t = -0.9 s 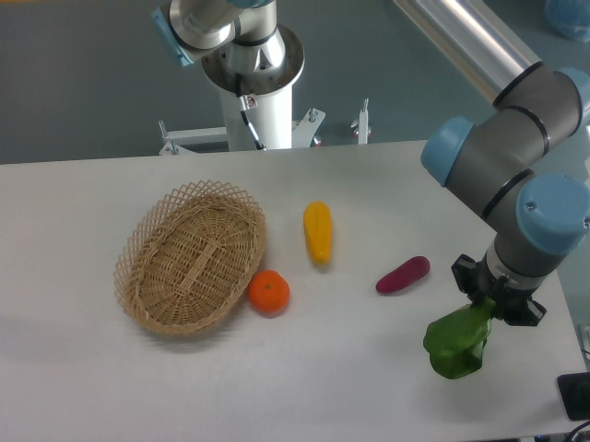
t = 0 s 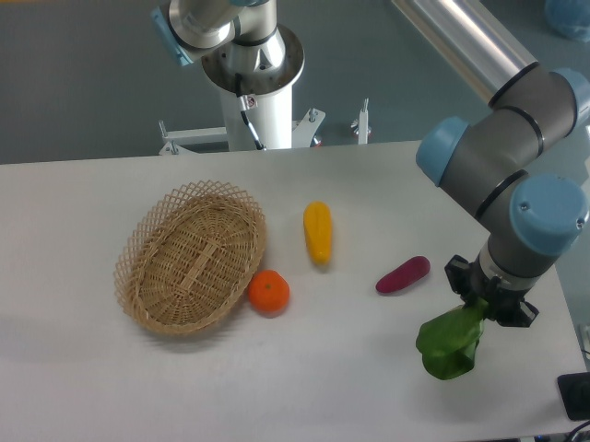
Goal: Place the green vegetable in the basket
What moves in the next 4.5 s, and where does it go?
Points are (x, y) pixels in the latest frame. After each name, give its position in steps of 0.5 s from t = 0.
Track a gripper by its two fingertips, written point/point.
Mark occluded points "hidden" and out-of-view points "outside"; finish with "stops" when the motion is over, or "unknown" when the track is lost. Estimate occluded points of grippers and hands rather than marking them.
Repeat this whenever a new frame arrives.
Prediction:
green bok choy: (461, 331) (389, 321) (276, 287) (239, 280) (203, 272) (175, 266) stops
gripper: (478, 313)/(474, 310) (406, 304)/(403, 301) (298, 274)/(296, 270) (224, 255)/(222, 250) (198, 252)/(192, 237) (201, 267)/(186, 225) (229, 293)/(209, 248) (314, 328)/(283, 284) (418, 339)/(375, 297) (505, 314)/(463, 272)

